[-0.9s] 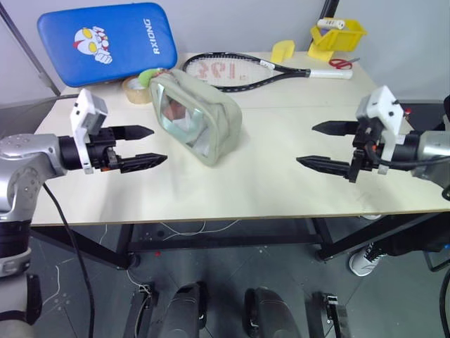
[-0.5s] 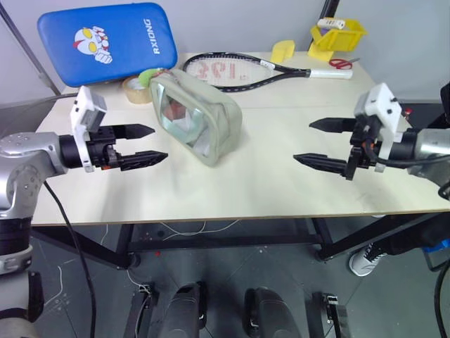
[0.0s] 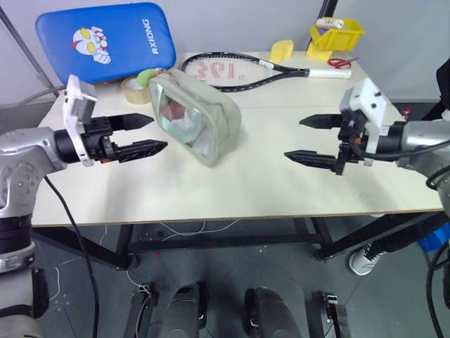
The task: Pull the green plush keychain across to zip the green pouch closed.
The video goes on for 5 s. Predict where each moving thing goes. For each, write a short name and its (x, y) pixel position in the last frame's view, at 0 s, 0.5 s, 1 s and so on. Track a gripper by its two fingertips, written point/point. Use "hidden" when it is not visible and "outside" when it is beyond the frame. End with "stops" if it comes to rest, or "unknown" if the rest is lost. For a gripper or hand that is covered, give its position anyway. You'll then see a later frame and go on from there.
green pouch with clear window: (195, 116) (186, 117) (184, 118) (190, 127) (205, 133) (221, 139) (230, 149) (235, 152) stops
green plush keychain: (149, 77) (137, 78) (135, 79) (121, 88) (141, 96) (161, 104) (170, 121) (174, 128) stops
left gripper: (154, 119)/(168, 144) (136, 110)/(150, 134) (131, 108)/(146, 132) (135, 105)/(150, 132) (139, 107)/(154, 134) (143, 110)/(157, 136) (149, 110)/(162, 137) (152, 111)/(164, 137) (165, 128)/(174, 155) (166, 125)/(176, 151) (164, 116)/(176, 139)
right gripper: (299, 123)/(283, 154) (216, 82)/(199, 107) (191, 101)/(181, 118) (218, 96)/(212, 109) (223, 104)/(217, 117) (228, 112)/(222, 124) (233, 130)/(227, 142) (239, 133)/(233, 145) (259, 117)/(252, 146) (276, 123)/(269, 145) (290, 136)/(284, 144)

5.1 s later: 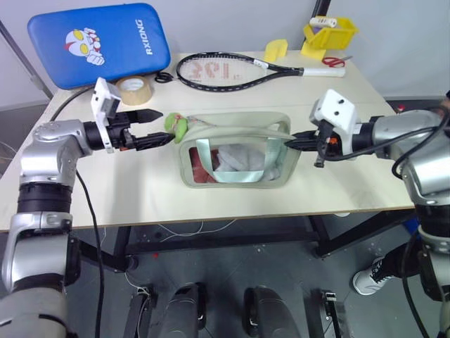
green pouch with clear window: (238, 150) (237, 149) (236, 147) (237, 146) (237, 146) (238, 145) (245, 146) (248, 147) stops
green plush keychain: (176, 127) (176, 125) (191, 81) (202, 92) (213, 103) (222, 112) (231, 115) (234, 111) (322, 123) (324, 161) (311, 178)
left gripper: (164, 114)/(176, 136) (171, 123)/(176, 130) (184, 75)/(189, 80) (184, 97)/(190, 104) (185, 119)/(191, 128) (186, 139)/(192, 143) (193, 139)/(198, 143) (194, 142)/(200, 146) (193, 139)/(199, 142) stops
right gripper: (290, 136)/(284, 144) (290, 137)/(283, 144) (289, 135)/(282, 144) (289, 134)/(282, 142) (290, 133)/(282, 141) (290, 132)/(283, 140) (255, 93)/(241, 129) (237, 112)/(230, 120) (323, 121)/(316, 127) (329, 150)/(320, 158) (335, 131)/(310, 147)

